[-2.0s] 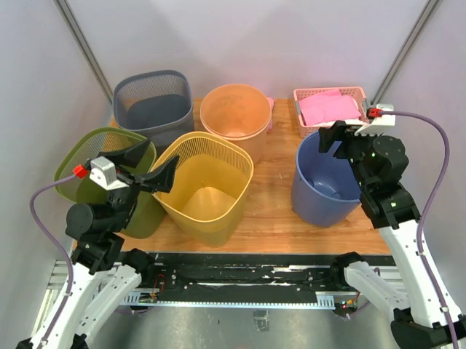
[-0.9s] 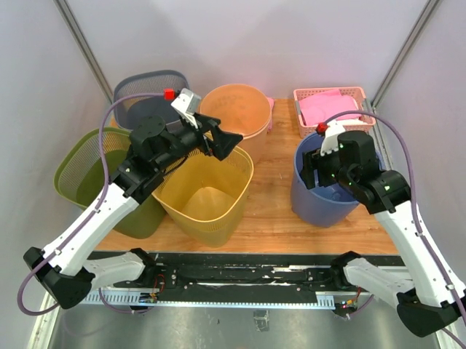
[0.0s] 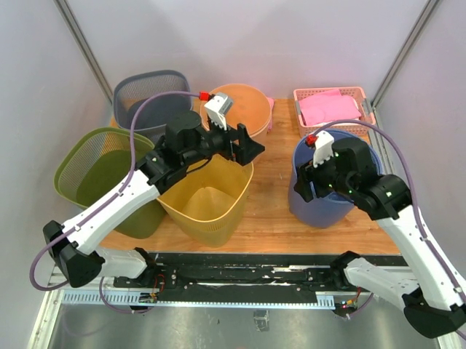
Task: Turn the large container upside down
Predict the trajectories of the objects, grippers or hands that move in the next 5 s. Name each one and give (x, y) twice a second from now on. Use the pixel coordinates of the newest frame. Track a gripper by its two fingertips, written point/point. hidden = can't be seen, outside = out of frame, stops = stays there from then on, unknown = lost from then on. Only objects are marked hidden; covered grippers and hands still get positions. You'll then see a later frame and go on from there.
blue bucket: (335, 178) (342, 176) (328, 169) (312, 163) (306, 173) (304, 175) (305, 176) (313, 173) (315, 172) stops
robot's left gripper: (242, 134)/(263, 146) (238, 128)/(260, 140) (237, 128)/(258, 140) (246, 135)/(265, 148) (268, 149)/(289, 162) (287, 154)/(311, 168) (290, 162)/(316, 175) (278, 151)/(304, 160) (280, 147)/(306, 157) (280, 149)/(306, 159) (277, 152)/(302, 163)
robot's right gripper: (295, 188)/(312, 177) (307, 180)/(308, 179) (314, 142)/(315, 141) (333, 151)/(333, 152) (341, 165)/(359, 179) (349, 168)/(371, 179) (332, 176)/(342, 179) (339, 177)/(340, 177) (338, 181)/(348, 187) (345, 180)/(354, 185) (343, 178)/(348, 182)

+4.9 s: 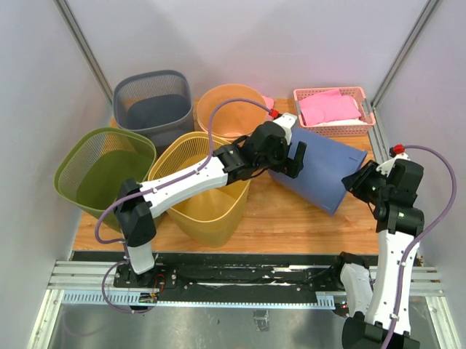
robot's left gripper: (277, 154)/(302, 165) (268, 147)/(292, 155) (272, 144)/(295, 152) (263, 147)/(288, 153) (267, 150)/(293, 159) (275, 139)/(302, 149) (294, 131)/(320, 141) (288, 133)/(314, 143) (283, 129)/(309, 138) (276, 130)/(302, 137) (283, 139)/(306, 144)
robot's right gripper: (344, 179)/(350, 182) (339, 174)/(341, 175) (325, 170)/(325, 171) (334, 177)/(335, 178) (339, 180)/(340, 181) (343, 184)/(353, 190) (349, 162)/(363, 173) (351, 159)/(351, 160) (355, 160)/(355, 161) (359, 163)/(359, 163) (360, 163)/(360, 164)

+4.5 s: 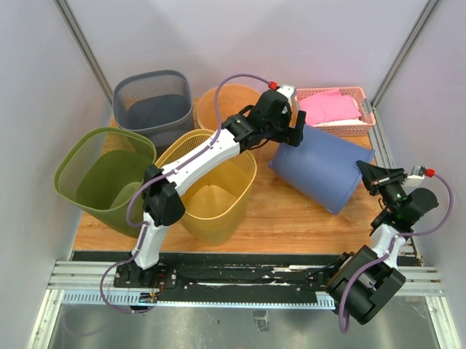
blue bucket: (323, 169) (325, 168) (327, 167) (323, 169) (323, 169) (307, 161) (329, 150) (323, 152) (321, 157) (320, 158) (318, 159)
robot's left gripper: (276, 130)/(301, 137) (283, 138)/(306, 144) (288, 137)/(309, 141) (305, 128)/(324, 134) (283, 128)/(307, 133) (279, 124)/(304, 129) (278, 122)/(303, 128) (282, 124)/(307, 130) (291, 136)/(313, 143) stops
robot's right gripper: (359, 163)/(359, 163) (360, 163)/(360, 164) (363, 163)/(363, 164) (356, 163)/(355, 163) (356, 162)/(356, 162) (342, 153)/(341, 154) (364, 167)/(363, 168) (356, 182)/(353, 186) (351, 186)/(344, 195) (354, 186)/(352, 199) (357, 195)/(362, 212)

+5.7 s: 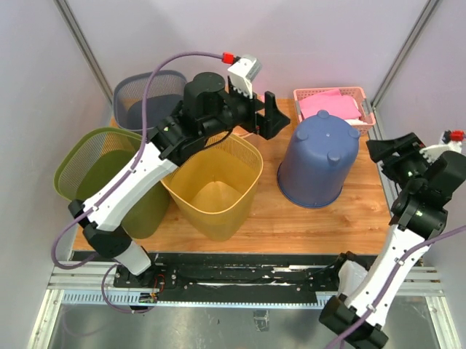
blue bucket: (318, 159) (320, 158) (334, 153) (361, 144) stops
yellow slotted bin: (213, 182) (213, 182) (213, 182) (213, 182) (213, 182) (210, 183) (226, 175) (256, 174) (278, 181) (287, 188) (292, 189)
robot's left gripper: (264, 106)/(289, 119) (217, 115)/(246, 121) (206, 119)/(235, 125) (215, 136)/(242, 146) (231, 164)/(257, 180) (245, 176)/(263, 187) (264, 180)/(265, 180) (294, 160)/(295, 160) (273, 160)/(274, 160) (259, 168)/(268, 168) (245, 166)/(266, 171)
robot's right gripper: (370, 141)/(382, 154) (281, 146)/(297, 142) (299, 161)/(322, 157) (312, 141)/(336, 142) (309, 154)/(334, 154) (319, 162)/(345, 163) (327, 161)/(354, 161) (336, 157)/(368, 158) (323, 156)/(353, 158) (321, 162)/(350, 166) (325, 175)/(355, 179)

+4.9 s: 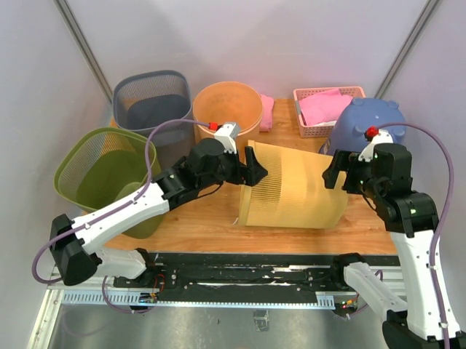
yellow slotted bin: (292, 187) (291, 191) (286, 184) (284, 179) (291, 169) (293, 166) (271, 166) (256, 167) (243, 175) (244, 175) (249, 176)
robot's left gripper: (246, 167)/(266, 171) (235, 173)/(257, 179) (237, 183)/(250, 186) (239, 181)/(251, 184) (241, 183)/(256, 185) (241, 199)/(262, 204) (222, 213)/(243, 218) (210, 217)/(233, 220) (204, 221)/(227, 226) (197, 182)/(220, 184) (202, 148)/(228, 144)
robot's right gripper: (325, 173)/(355, 177) (329, 180)/(354, 191) (320, 182)/(337, 192) (322, 176)/(336, 184) (326, 165)/(341, 172) (315, 164)/(328, 165) (280, 158)/(294, 154) (261, 157)/(277, 151) (254, 172)/(274, 162) (294, 149)/(325, 144) (300, 143)/(333, 138)

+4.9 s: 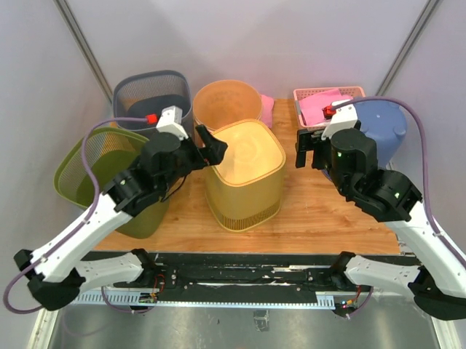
blue bucket: (363, 143) (363, 143) (363, 143) (367, 142) (386, 135) stops
yellow slotted bin: (244, 175) (292, 183) (313, 186) (325, 185) (359, 188) (363, 190) (371, 193) (381, 198) (383, 197) (392, 198) (395, 200)
robot's left gripper: (199, 148)/(225, 143) (252, 166)/(274, 172) (247, 153)/(266, 158) (286, 183)/(304, 188) (323, 194)/(338, 203) (292, 175)/(310, 183) (312, 182)/(332, 189) (296, 197)/(313, 214) (227, 172)/(251, 185) (218, 137)/(246, 144) (239, 108)/(265, 118)
robot's right gripper: (298, 143)/(331, 138) (317, 139)/(352, 136) (322, 139)/(358, 137) (323, 140)/(360, 138) (323, 142)/(359, 139) (332, 142)/(368, 141) (331, 142)/(368, 141) (330, 142)/(367, 141) (304, 160)/(335, 158) (326, 177)/(359, 177) (320, 167)/(354, 170)

